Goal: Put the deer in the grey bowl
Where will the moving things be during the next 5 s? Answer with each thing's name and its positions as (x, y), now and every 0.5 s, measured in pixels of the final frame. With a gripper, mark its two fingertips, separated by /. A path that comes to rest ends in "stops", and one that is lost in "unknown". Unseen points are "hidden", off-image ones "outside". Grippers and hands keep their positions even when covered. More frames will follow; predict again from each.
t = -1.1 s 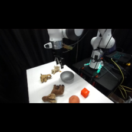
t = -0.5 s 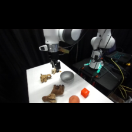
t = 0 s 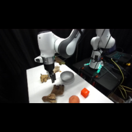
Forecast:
brown plush deer: (54, 94) (54, 94) (54, 94) (53, 94) (53, 91) (50, 78) (53, 69) (60, 68) (62, 72) (64, 76) (63, 76)
gripper: (49, 76)/(53, 82) (53, 85)/(57, 91) (55, 89)/(58, 96) (55, 93)/(56, 95) (56, 89)/(57, 91) (52, 75)/(53, 76) (55, 68)/(56, 69) (62, 67)/(63, 68) (65, 71)/(66, 73) (65, 74)/(66, 76) (64, 68)/(66, 72)

